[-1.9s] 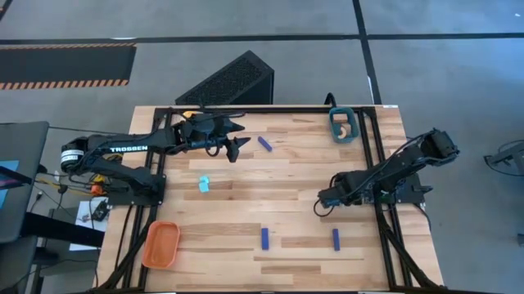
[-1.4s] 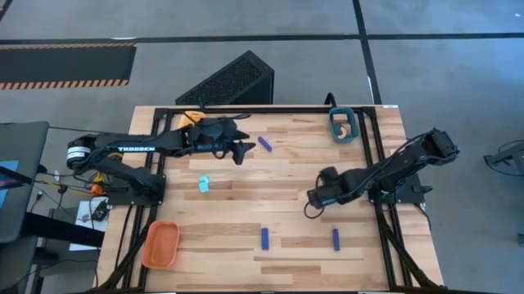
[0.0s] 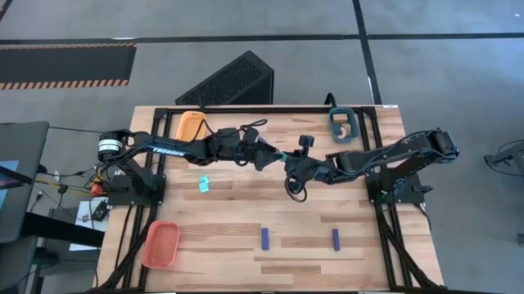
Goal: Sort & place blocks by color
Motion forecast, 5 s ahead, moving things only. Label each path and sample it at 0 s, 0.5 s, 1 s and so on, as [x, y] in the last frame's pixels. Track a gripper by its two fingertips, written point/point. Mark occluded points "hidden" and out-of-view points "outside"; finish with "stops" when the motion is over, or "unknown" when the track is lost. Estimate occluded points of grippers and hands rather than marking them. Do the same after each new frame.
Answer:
teal block: [282, 155] [281, 153] [280, 150] [279, 148] hidden hidden hidden [190, 136] stops
robot's left gripper: [278, 150]/[282, 155] [278, 145]/[282, 150] [279, 145]/[282, 149] [280, 145]/[281, 147] [222, 118]/[226, 121] [189, 128]/[196, 129] [194, 137]/[202, 141] [195, 143]/[202, 147] [191, 153]/[198, 158] stops
robot's right gripper: [282, 159]/[283, 154] [282, 153]/[283, 149] [278, 151]/[279, 147] [279, 149]/[280, 145] [287, 157]/[295, 151] [282, 171]/[289, 166] [258, 194]/[264, 186] [216, 194]/[220, 181] [200, 191]/[203, 177] [201, 195]/[202, 181] [202, 193]/[203, 187]

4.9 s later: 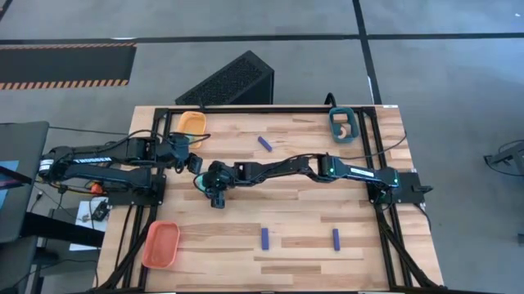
teal block: [203, 186] hidden hidden [199, 144] [197, 140] [196, 136] hidden hidden hidden hidden [193, 124]
robot's left gripper: [193, 156]/[200, 159] [199, 158]/[207, 159] [199, 144]/[205, 145] [201, 139]/[204, 140] [203, 144]/[205, 145] [202, 137]/[204, 139] [202, 137]/[204, 138] [184, 127]/[189, 128] [182, 126]/[190, 126] [187, 116]/[195, 118] [173, 131]/[181, 133]
robot's right gripper: [203, 193]/[204, 186] [201, 174]/[202, 168] [205, 155]/[206, 148] [197, 150]/[198, 142] [198, 143]/[199, 135] [197, 141]/[198, 133] [197, 141]/[199, 132] [221, 143]/[229, 131] [221, 157]/[229, 148] [206, 169]/[213, 159] [199, 180]/[203, 165]

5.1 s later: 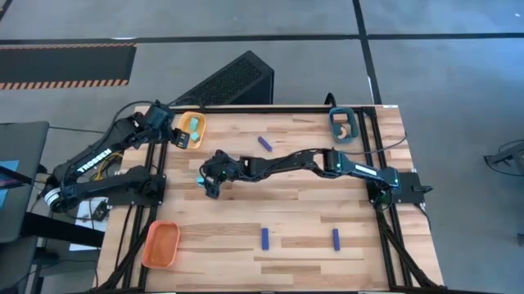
teal cube: [201, 180] [201, 180] [200, 183] [196, 191] [197, 191] [197, 189] [196, 190] [198, 182] [205, 166] [218, 154] [228, 151]
robot's left gripper: [173, 131]/[181, 134] [174, 135]/[182, 136] [173, 139]/[181, 140] [174, 140]/[182, 142] [175, 141]/[182, 143] [175, 141]/[182, 143] [175, 141]/[182, 143] [175, 141]/[182, 143] [175, 137]/[182, 138] [183, 136]/[189, 137] [205, 150]/[210, 150]
robot's right gripper: [197, 183]/[202, 167] [198, 190]/[201, 174] [201, 191]/[202, 177] [203, 207]/[201, 193] [190, 195]/[190, 179] [196, 199]/[195, 183] [196, 195]/[196, 183] [196, 192]/[196, 188] [203, 173]/[204, 166] [219, 157]/[219, 151] [232, 164]/[233, 159]

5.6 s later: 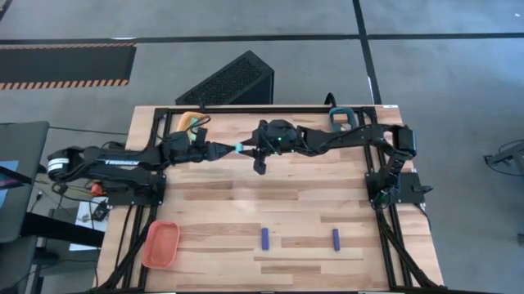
teal cube: [238, 147] [237, 145] [236, 143] [226, 129] [219, 126] hidden hidden hidden hidden hidden [186, 140]
robot's left gripper: [234, 147]/[236, 148] [239, 150]/[240, 149] [238, 145]/[238, 145] [228, 128]/[228, 127] [205, 129]/[206, 129] [186, 133]/[189, 134] [186, 130]/[192, 132] [210, 133]/[213, 137] [211, 147]/[213, 152] [203, 145]/[205, 150] [201, 153]/[203, 158]
robot's right gripper: [239, 153]/[240, 146] [238, 151]/[239, 144] [237, 152]/[238, 144] [240, 144]/[246, 132] [245, 150]/[252, 139] [242, 160]/[250, 151] [264, 162]/[274, 155] [273, 165]/[283, 161] [264, 189]/[275, 185] [255, 178]/[268, 172] [246, 161]/[257, 151]

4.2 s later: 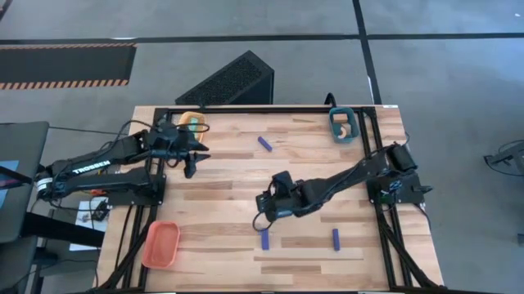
robot's left gripper: [209, 150]/[210, 155] [203, 144]/[205, 149] [204, 156]/[206, 161] [238, 165]/[240, 170] [243, 180]/[245, 186] [236, 196]/[237, 202] [227, 223]/[229, 228] [227, 234]/[230, 238] [230, 229]/[232, 233] stops
robot's right gripper: [263, 190]/[275, 186] [249, 169]/[261, 161] [254, 176]/[264, 166] [278, 199]/[287, 190] [281, 210]/[288, 201] [266, 214]/[272, 205] [265, 249]/[268, 235] [282, 232]/[291, 222] [319, 232]/[331, 224] [334, 247]/[347, 241] [333, 247]/[341, 244]

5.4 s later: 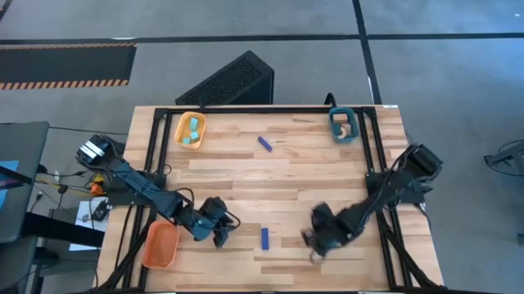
purple rectangular block: hidden hidden hidden [258, 202] [253, 200] [230, 202] [199, 215] [177, 230] [160, 244] [155, 252] [156, 253]
robot's left gripper: [234, 222]/[236, 227] [251, 198]/[252, 204] [258, 192]/[258, 205] [260, 197]/[259, 199] [259, 196]/[259, 197] [235, 192]/[235, 194] [202, 210]/[203, 211] [182, 224]/[183, 225] [167, 234]/[167, 235] [162, 241]/[163, 243] [159, 240]/[162, 245]
robot's right gripper: [318, 232]/[320, 231] [273, 214]/[274, 212] [260, 207]/[261, 204] [256, 208]/[257, 205] [256, 208]/[257, 203] [264, 202]/[268, 193] [265, 197]/[269, 189] [264, 196]/[269, 188] stops

